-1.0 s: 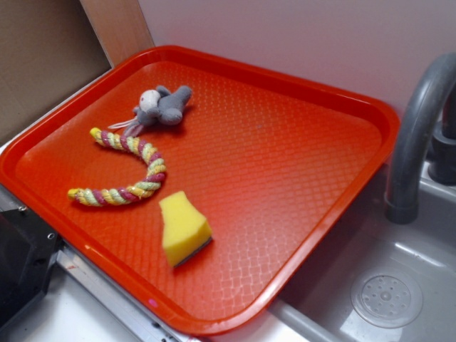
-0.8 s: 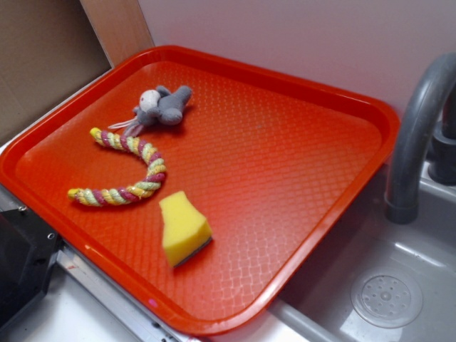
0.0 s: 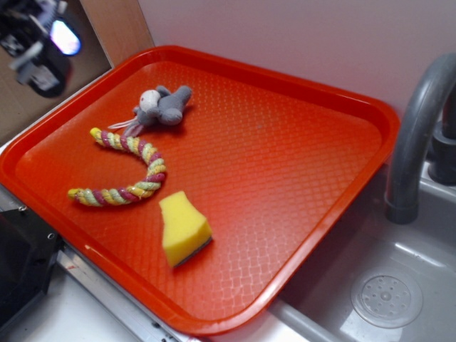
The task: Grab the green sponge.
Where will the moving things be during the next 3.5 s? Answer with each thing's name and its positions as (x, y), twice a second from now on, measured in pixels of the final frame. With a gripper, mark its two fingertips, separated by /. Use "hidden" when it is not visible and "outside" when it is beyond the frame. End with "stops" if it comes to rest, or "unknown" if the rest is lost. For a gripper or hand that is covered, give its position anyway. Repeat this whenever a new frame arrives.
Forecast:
yellow sponge with green scouring pad: (185, 229) (185, 229) (185, 229) (185, 230) (186, 233) (176, 162) (166, 91) (116, 31)
robot's right gripper: (76, 42)/(70, 70) (191, 91)/(163, 135) (195, 145)/(141, 177) (218, 203)/(157, 220) (221, 230)/(168, 244) (211, 209)/(163, 230) (187, 72)/(158, 106) (102, 3)/(96, 31)

